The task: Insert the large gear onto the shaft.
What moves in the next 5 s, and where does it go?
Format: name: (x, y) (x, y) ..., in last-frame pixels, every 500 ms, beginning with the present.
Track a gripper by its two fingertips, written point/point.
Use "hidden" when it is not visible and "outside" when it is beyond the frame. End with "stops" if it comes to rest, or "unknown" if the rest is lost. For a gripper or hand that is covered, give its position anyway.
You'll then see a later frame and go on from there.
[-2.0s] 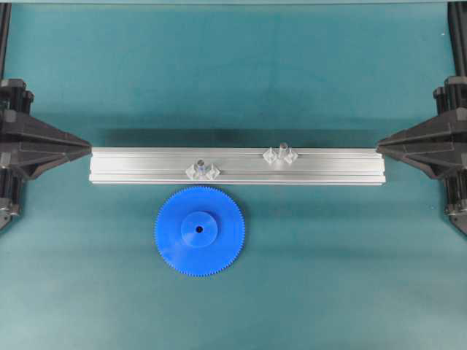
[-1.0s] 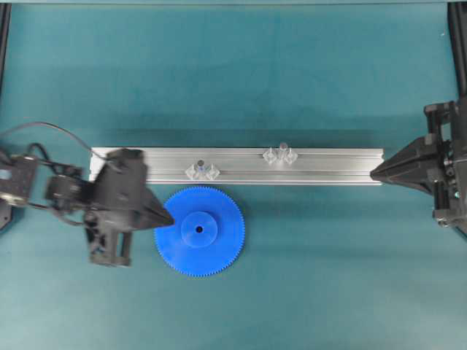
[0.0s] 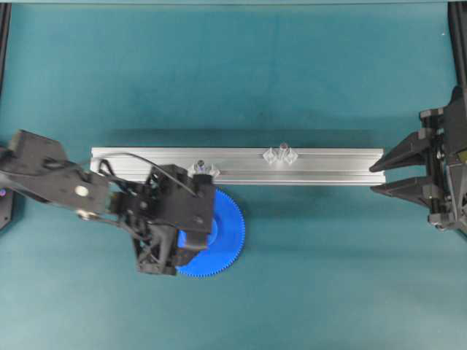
large blue gear: (199, 231) (199, 231) (199, 231) (199, 231) (199, 231) (199, 231) (202, 231) (214, 228) (239, 202) (268, 160) (286, 149)
left gripper: (198, 207)/(196, 250) (199, 207)/(197, 251) (200, 207)/(198, 251) (201, 207)/(198, 251) (201, 210)/(198, 249) (201, 213)/(198, 246) (203, 212)/(201, 246) (215, 209)/(212, 245) (240, 182)/(237, 218) (271, 141)/(266, 177) (289, 130)/(284, 166)
right gripper: (369, 169)/(370, 188) (371, 170)/(372, 189) (373, 171)/(375, 190) (375, 171)/(377, 191) (375, 171)/(377, 191) (375, 171)/(377, 191) (375, 171)/(377, 191) (377, 171)/(378, 191) (379, 171)/(380, 191) (383, 171)/(385, 191) (386, 169)/(387, 190)

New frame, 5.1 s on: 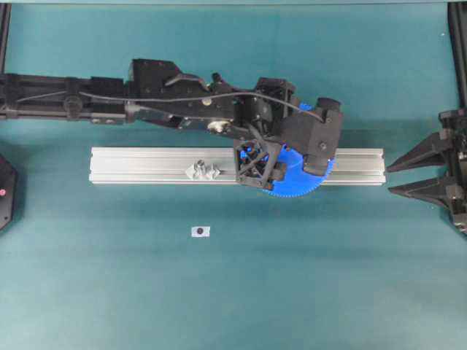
left gripper: (291, 130)/(287, 166) (293, 128)/(287, 164) (292, 128)/(286, 163) (285, 125)/(279, 161) (287, 125)/(281, 161) (288, 125)/(282, 161) (289, 125)/(284, 161) (289, 126)/(284, 162) (287, 128)/(283, 164) (285, 130)/(280, 168) (280, 125)/(276, 168)

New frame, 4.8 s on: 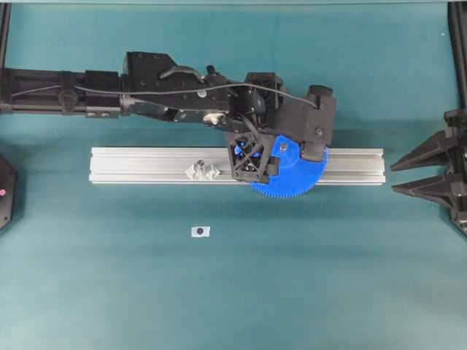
left gripper: (285, 128)/(280, 171) (274, 121)/(270, 165) (243, 110)/(240, 157) (215, 115)/(212, 160) (186, 119)/(184, 164) (161, 124)/(160, 169) (149, 130)/(147, 175) (141, 129)/(139, 175) (140, 131)/(139, 177) (139, 132)/(138, 177) (142, 130)/(142, 175)
right gripper: (390, 168)/(391, 189) (391, 168)/(392, 188) (395, 167)/(396, 187) (395, 165)/(396, 185) (396, 163)/(397, 182) (397, 159)/(397, 179) (399, 154)/(399, 174) stops

